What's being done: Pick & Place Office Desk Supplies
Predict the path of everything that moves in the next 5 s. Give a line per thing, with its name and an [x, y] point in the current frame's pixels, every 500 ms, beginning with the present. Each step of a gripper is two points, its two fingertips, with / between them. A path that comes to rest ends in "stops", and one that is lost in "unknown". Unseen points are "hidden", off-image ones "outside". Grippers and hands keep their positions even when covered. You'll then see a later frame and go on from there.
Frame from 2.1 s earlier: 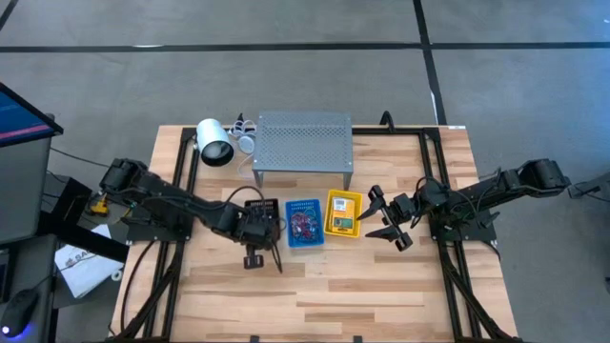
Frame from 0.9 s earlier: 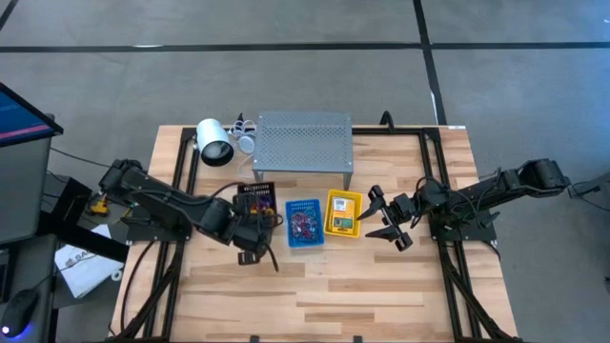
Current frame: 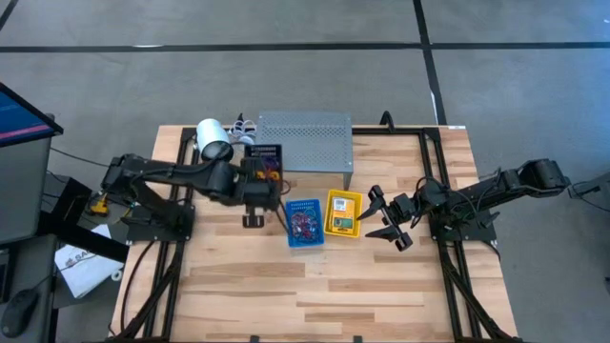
black basket with cables: [264, 169] [261, 142] [266, 137] stops
robot's left gripper: [264, 193]/[264, 193] [264, 165]/[264, 165] [267, 156]/[267, 157] [268, 151]/[268, 152] [268, 155]/[268, 155] [268, 157]/[268, 159] [268, 155]/[268, 161] [266, 146]/[267, 158] [274, 168]/[274, 181] [293, 205]/[292, 218] [302, 221]/[303, 233]

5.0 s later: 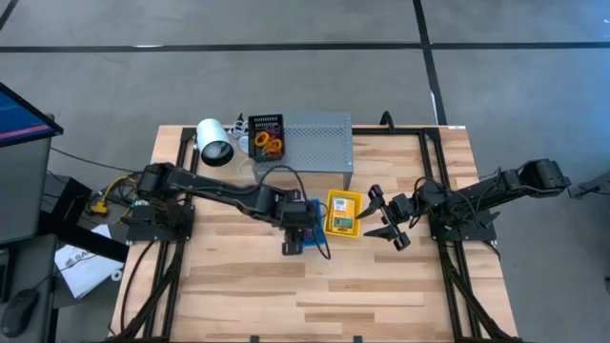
blue basket with rubber bands: [304, 223] [304, 223] [304, 223] [304, 223] [304, 223] [304, 223] [306, 222] [301, 222] [293, 213] [296, 197] [301, 181]
robot's left gripper: [302, 221]/[303, 233] [309, 236]/[309, 248] [309, 235]/[309, 246] [308, 239]/[308, 250] [306, 241]/[307, 252] [304, 243]/[304, 253] [302, 247]/[302, 247] [296, 244]/[296, 245] [290, 233]/[290, 233] [288, 231]/[288, 231] [293, 219]/[293, 219]
robot's right gripper: [363, 234]/[355, 219] [359, 218]/[354, 203] stops

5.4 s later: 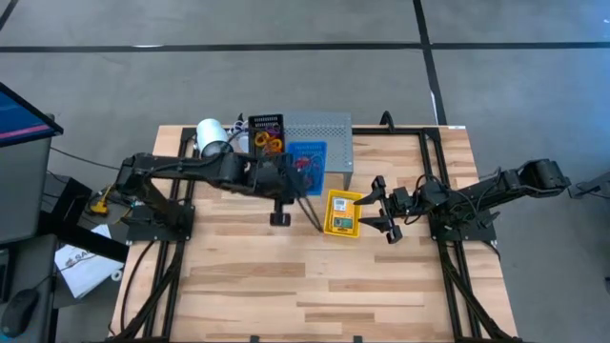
blue basket with rubber bands: [305, 168] [305, 153] [306, 139] [307, 138] [306, 138] [304, 139] [304, 141] stops
robot's left gripper: [300, 194]/[300, 194] [307, 167]/[307, 167] [303, 157]/[303, 157] [304, 158]/[304, 158] [303, 158]/[303, 159] [301, 159]/[301, 159] [301, 159]/[301, 160] [301, 158]/[301, 160] [301, 157]/[301, 161] [301, 156]/[302, 162] [303, 165]/[303, 170]

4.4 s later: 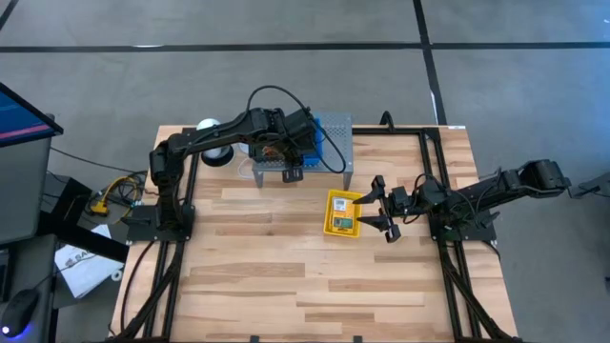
robot's left gripper: [301, 156]/[301, 162] [303, 163]/[303, 168] [295, 149]/[296, 155] [284, 177]/[284, 184] [277, 210]/[276, 217] [269, 225]/[267, 231] stops
robot's right gripper: [356, 218]/[352, 203] [356, 218]/[352, 203] [356, 218]/[352, 203] [351, 228]/[347, 212] [336, 233]/[335, 219] [332, 240]/[334, 227] [339, 244]/[341, 231] [340, 239]/[341, 234] [342, 239]/[342, 239] [342, 239]/[342, 239] [347, 232]/[347, 232]

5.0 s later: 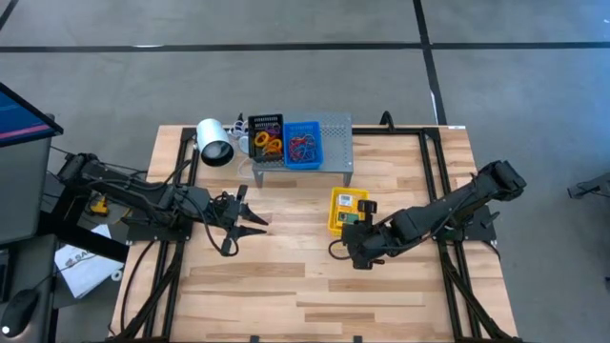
yellow basket with small boxes: [348, 212] [353, 186] [348, 169] [345, 156] [340, 150] [339, 147] stops
robot's left gripper: [269, 225]/[267, 231] [269, 225]/[267, 231] [269, 225]/[267, 231] [268, 225]/[267, 232] [268, 226]/[267, 232] [268, 225]/[267, 232] [268, 225]/[267, 232] [268, 225]/[267, 232] [268, 225]/[267, 232] [268, 225]/[267, 231] [248, 204]/[247, 211]
robot's right gripper: [348, 232]/[348, 232] [352, 209]/[352, 209] [350, 189]/[350, 189] [346, 174]/[346, 174] [342, 167]/[342, 167] [339, 162]/[339, 162] [339, 160]/[339, 160] [339, 166]/[339, 163] [336, 163]/[337, 158] [335, 168]/[336, 153] [342, 171]/[343, 154]

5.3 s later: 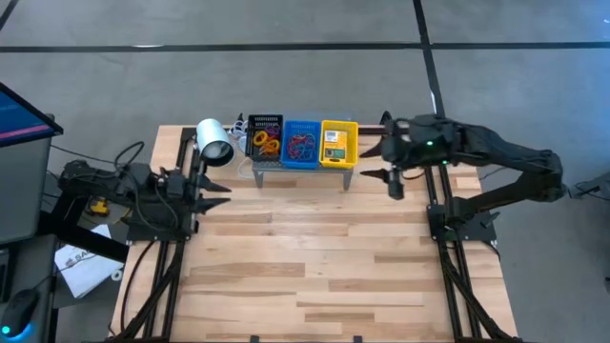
robot's left gripper: [234, 192]/[234, 199] [228, 194]/[228, 195] [222, 194]/[222, 194] [220, 203]/[220, 203] [229, 212]/[229, 212] [233, 212]/[233, 212] [235, 209]/[235, 209] stops
robot's right gripper: [359, 173]/[359, 158] [364, 184]/[363, 183] [388, 187]/[388, 187] [405, 199]/[405, 199] [402, 205]/[402, 205] [394, 211]/[394, 211] [391, 214]/[391, 214] [388, 216]/[388, 216] stops

